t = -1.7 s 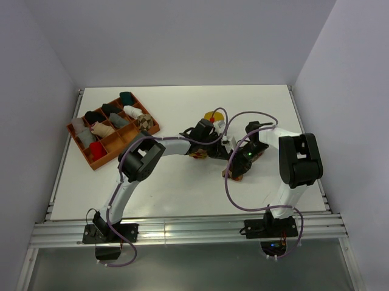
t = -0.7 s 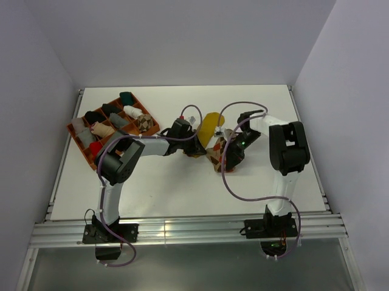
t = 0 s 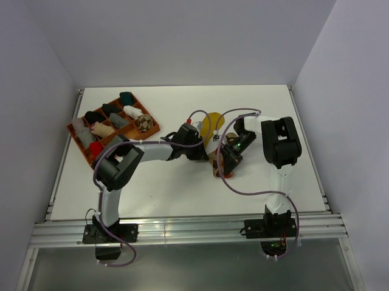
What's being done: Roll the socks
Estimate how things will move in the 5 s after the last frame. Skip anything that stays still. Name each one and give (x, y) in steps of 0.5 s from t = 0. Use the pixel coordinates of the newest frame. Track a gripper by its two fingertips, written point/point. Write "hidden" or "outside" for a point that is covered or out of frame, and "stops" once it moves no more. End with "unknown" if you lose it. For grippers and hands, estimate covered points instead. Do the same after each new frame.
robot's left gripper: (206, 158)/(208, 158) (211, 158)/(214, 159) (220, 169)/(223, 171) (223, 171)/(223, 171) (224, 171)/(224, 171) (218, 174)/(218, 174) (218, 176)/(218, 176) (218, 177)/(218, 177) (217, 177)/(217, 176) (214, 168)/(215, 167) (210, 160)/(213, 160)
robot's right gripper: (225, 175)/(225, 174) (225, 174)/(225, 174) (225, 174)/(225, 174) (224, 174)/(227, 174) (229, 162)/(234, 159) (233, 166)/(238, 157) (223, 182)/(225, 169) (221, 187)/(222, 175) (220, 182)/(220, 177) (222, 178)/(222, 176) (224, 179)/(225, 178)

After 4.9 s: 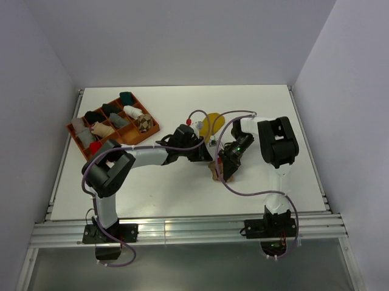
robot's left gripper: (210, 159)/(212, 159) (214, 166)/(218, 168) (216, 170)/(222, 174) (223, 173)/(223, 173) (224, 172)/(224, 172) (225, 173)/(225, 173) (221, 175)/(221, 175) (220, 175)/(220, 175) (220, 175)/(220, 175) (218, 174)/(219, 174) (216, 170)/(219, 168)
robot's right gripper: (225, 179)/(225, 178) (224, 178)/(225, 178) (224, 178)/(225, 178) (224, 178)/(226, 178) (228, 168)/(232, 164) (236, 163)/(241, 156) (229, 182)/(231, 171) (224, 185)/(225, 173) (223, 183)/(224, 171) (223, 179)/(223, 175) (225, 177)/(226, 174)

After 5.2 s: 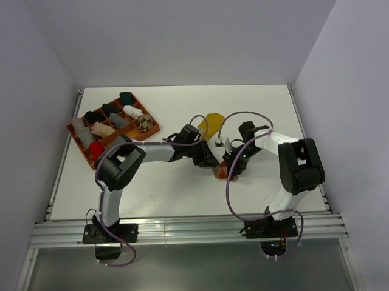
brown and orange argyle sock: (229, 167) (233, 168) (237, 169) (241, 170) (241, 170) (241, 170) (240, 167) (239, 166) (236, 163) (234, 161) (234, 159)
robot's left gripper: (216, 165)/(218, 164) (214, 158)/(217, 158) (222, 165)/(227, 170) (226, 172)/(231, 178) (226, 170)/(231, 176) (230, 172)/(230, 172) (230, 171)/(230, 171) (229, 170)/(229, 170) (229, 170)/(229, 170) (227, 168)/(227, 168) (231, 163)/(231, 163)
robot's right gripper: (228, 177)/(229, 175) (232, 178)/(232, 177) (233, 180)/(234, 179) (234, 180)/(235, 179) (234, 180)/(235, 180) (233, 179)/(236, 177) (237, 165)/(242, 162) (247, 160)/(255, 159) (249, 159)/(254, 159) (243, 150)/(245, 150) (234, 142)/(236, 141)

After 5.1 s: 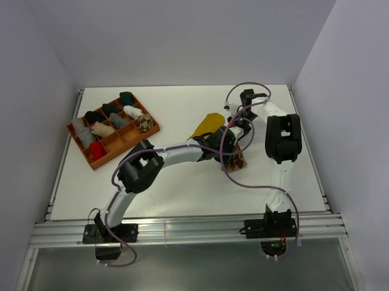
robot's left gripper: (231, 163)/(231, 163) (231, 163)/(231, 163) (231, 163)/(231, 163) (231, 163)/(231, 163) (231, 163)/(231, 163) (230, 164)/(230, 164) (230, 163)/(230, 163) (227, 163)/(230, 163) (217, 160)/(222, 160) (219, 152)/(224, 152) (216, 152)/(219, 152)
robot's right gripper: (233, 142)/(235, 142) (232, 140)/(238, 137) (241, 127)/(249, 126) (254, 149)/(262, 144) (245, 167)/(251, 153) (236, 171)/(239, 155) (233, 168)/(235, 158) (234, 167)/(235, 162) (240, 163)/(241, 158) (240, 161)/(241, 157) (241, 163)/(242, 161)

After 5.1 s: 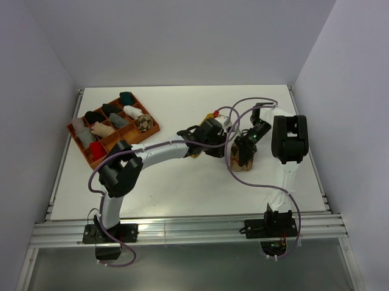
brown and orange argyle sock: (242, 157) (241, 163) (242, 166) (242, 167) (242, 167) (241, 168) (240, 168) (237, 170) (234, 172) stops
robot's left gripper: (221, 153)/(225, 154) (225, 165)/(231, 169) (231, 167)/(236, 173) (233, 168)/(238, 175) (234, 174)/(234, 174) (234, 172)/(234, 172) (232, 173)/(232, 173) (230, 175)/(230, 175) (227, 177)/(227, 177) stops
robot's right gripper: (240, 166)/(240, 164) (237, 172)/(237, 170) (237, 174)/(237, 173) (237, 175)/(238, 174) (237, 175)/(237, 173) (236, 166)/(240, 160) (246, 157)/(252, 150) (250, 166)/(255, 157) (240, 182)/(242, 169) (237, 185)/(238, 173) (235, 182)/(236, 177)

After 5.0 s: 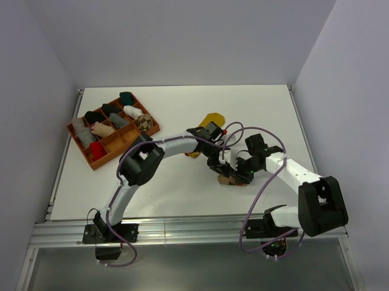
brown and orange argyle sock: (233, 175) (235, 173) (239, 174) (243, 174) (244, 175) (246, 177) (248, 181) (245, 181) stops
robot's left gripper: (226, 176)/(229, 176) (217, 156)/(220, 156) (227, 161)/(232, 165) (226, 168)/(231, 176) (231, 172)/(235, 179) (238, 176)/(238, 176) (239, 179)/(239, 179) stops
robot's right gripper: (235, 182)/(236, 177) (235, 180)/(236, 176) (237, 177)/(238, 175) (237, 178)/(238, 176) (239, 179)/(239, 177) (239, 177)/(242, 171) (250, 169)/(255, 161) (255, 168)/(261, 160) (253, 180)/(258, 169) (248, 188)/(251, 175) (246, 192)/(247, 180)

